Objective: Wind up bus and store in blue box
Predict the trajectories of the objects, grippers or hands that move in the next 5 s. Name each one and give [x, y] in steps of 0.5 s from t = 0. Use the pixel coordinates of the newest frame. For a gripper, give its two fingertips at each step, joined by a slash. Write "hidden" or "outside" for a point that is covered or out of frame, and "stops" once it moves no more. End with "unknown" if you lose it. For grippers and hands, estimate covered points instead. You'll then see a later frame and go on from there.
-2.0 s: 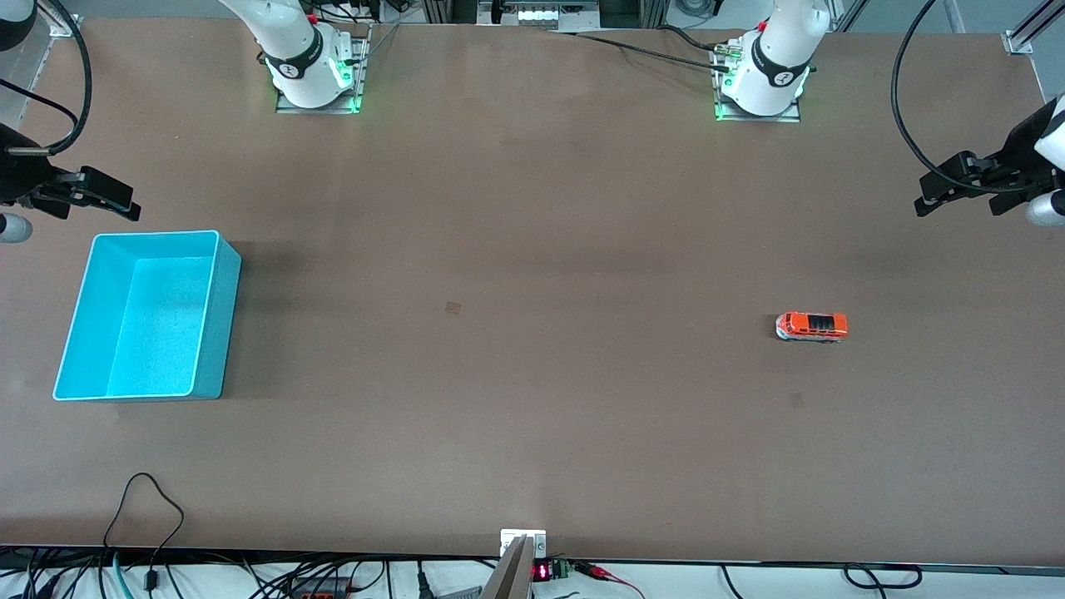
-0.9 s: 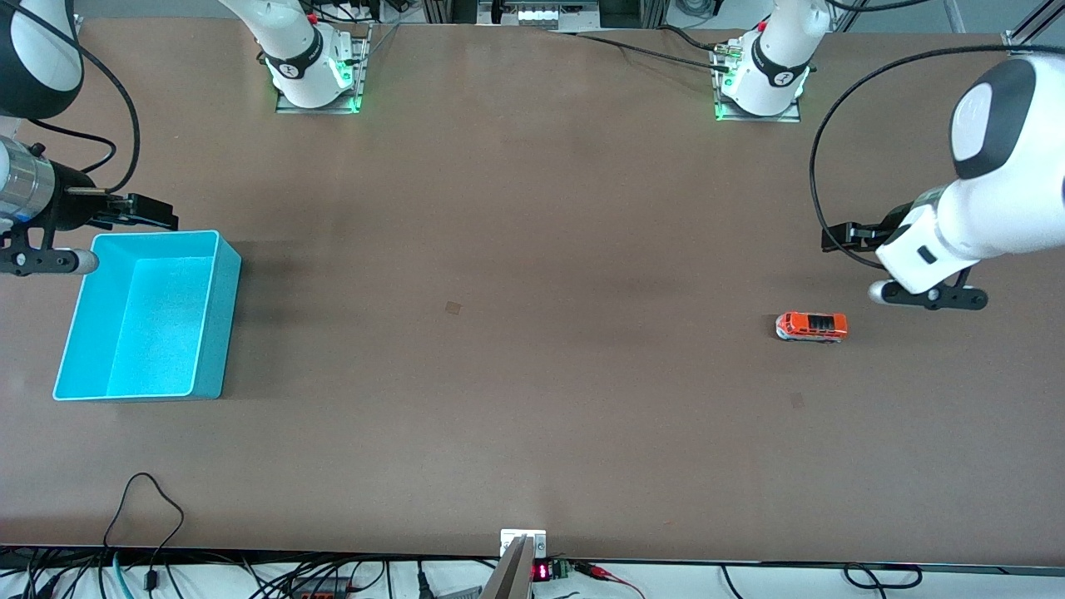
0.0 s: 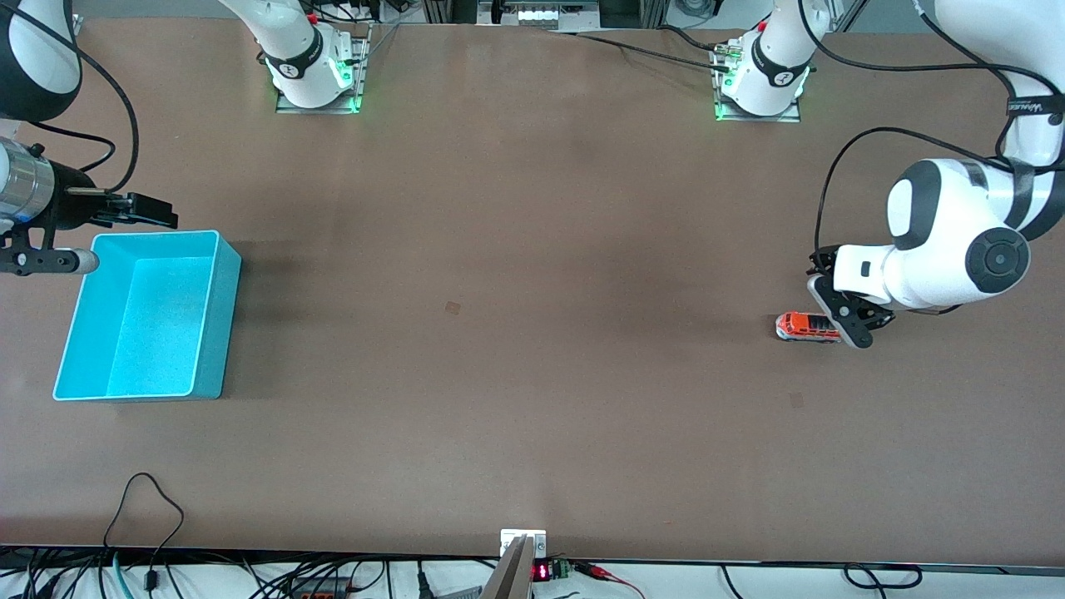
orange toy bus: [812, 326] [812, 326] [812, 326] [812, 326] [813, 326] [815, 326] [811, 318] [809, 311] [813, 311] [821, 311] [839, 311]
robot's left gripper: [811, 272]/[840, 312] [813, 286]/[828, 330] [816, 298]/[826, 341] [812, 302]/[822, 344] [813, 313]/[818, 340] [817, 315]/[821, 338] [813, 306]/[816, 329] [812, 301]/[814, 324] [813, 300]/[816, 323] [820, 300]/[824, 323] [835, 299]/[840, 322]

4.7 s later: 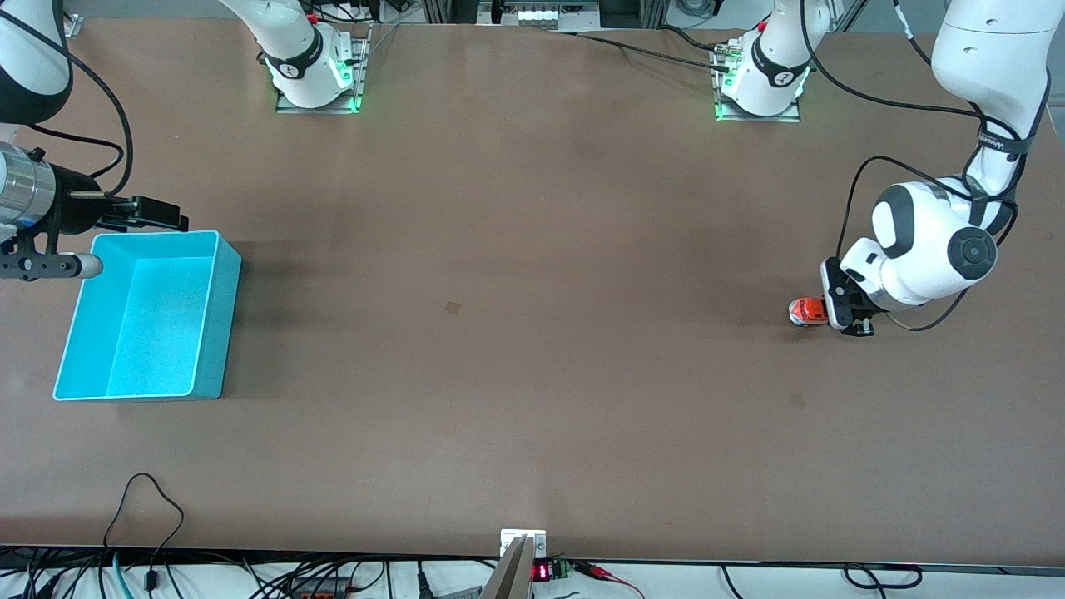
orange toy bus: [824, 311] [847, 310] [870, 310] [879, 309] [847, 308] [768, 309] [644, 312] [494, 316] [407, 319] [335, 321] [262, 324]
robot's left gripper: [826, 299]/[830, 322] [845, 299]/[849, 322] [869, 299]/[873, 322] [885, 295]/[889, 321] [898, 282]/[899, 327] [897, 277]/[895, 323] [882, 290]/[880, 338] [869, 302]/[873, 352] [846, 299]/[861, 351] [818, 294]/[848, 344] [814, 286]/[863, 322]
robot's right gripper: [128, 225]/[183, 225] [122, 226]/[177, 225] [124, 227]/[178, 226] [124, 226]/[179, 224] [124, 226]/[179, 224] [126, 226]/[181, 224] [125, 226]/[180, 225] [127, 226]/[181, 225] [128, 227]/[183, 225] [150, 251]/[203, 238] [186, 288]/[226, 255]

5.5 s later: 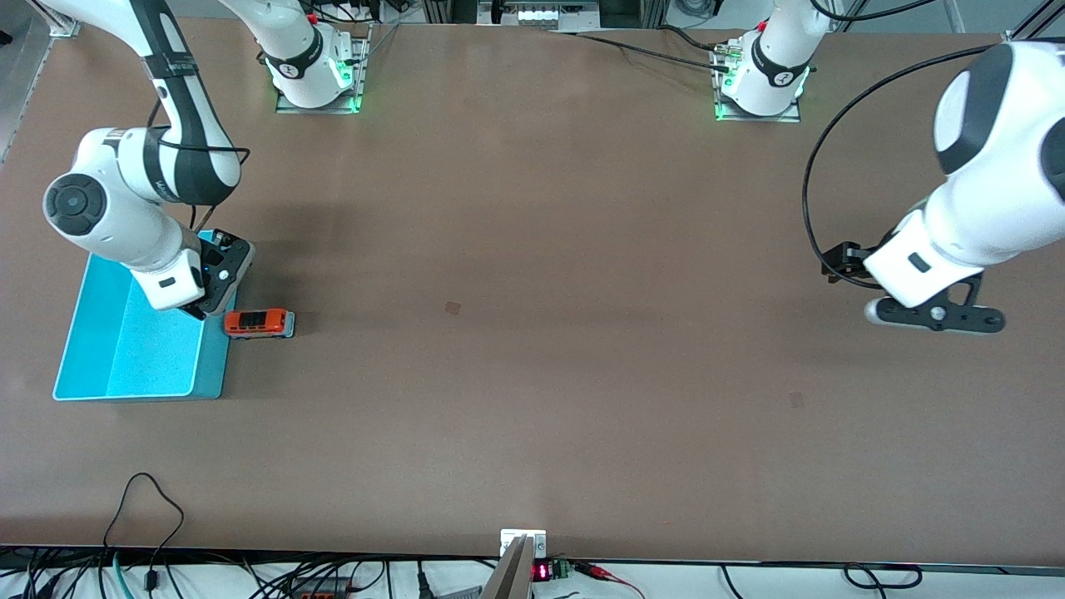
orange toy bus: [260, 324] [260, 324] [260, 324] [277, 324] [294, 324] [295, 322] [250, 311] [195, 297] [158, 288] [160, 302] [165, 303]
robot's left gripper: [833, 275]/[899, 282] [903, 276]/[968, 275] [903, 273]/[968, 272] [900, 269]/[966, 267] [923, 264]/[989, 262] [934, 253]/[1000, 249] [933, 246]/[1000, 242] [923, 228]/[990, 226] [910, 222]/[977, 222] stops
robot's right gripper: [219, 307]/[243, 265] [233, 320]/[250, 279] [244, 331]/[256, 290] [252, 332]/[262, 293] [268, 330]/[275, 309] [290, 328]/[309, 310] [236, 310]/[262, 301] [171, 292]/[197, 289] [140, 290]/[165, 288] [143, 305]/[168, 302] [149, 304]/[173, 301]

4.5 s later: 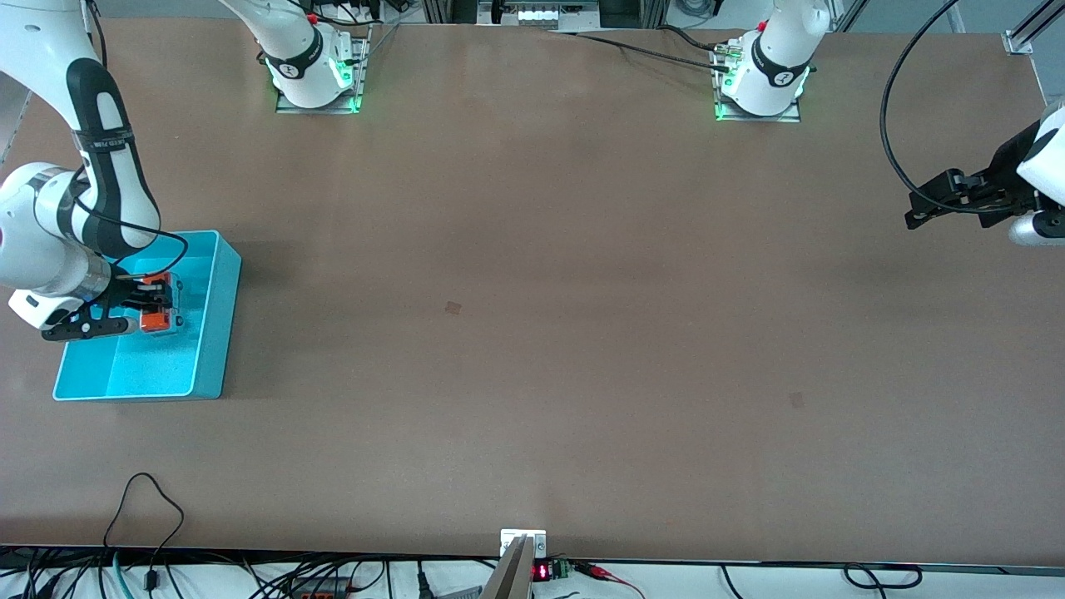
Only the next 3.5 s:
robot's left gripper: [911, 222]/[978, 221] [911, 225]/[978, 224] [922, 227]/[989, 225] [925, 227]/[992, 225] [926, 227]/[993, 225] [926, 224]/[993, 221] [921, 205]/[988, 203] [918, 199]/[985, 197]
robot's right gripper: [144, 305]/[168, 302] [149, 304]/[173, 301] [132, 307]/[179, 300] [86, 307]/[140, 298] [61, 263]/[120, 251] [35, 234]/[104, 218] [59, 234]/[126, 226] [58, 234]/[125, 231]

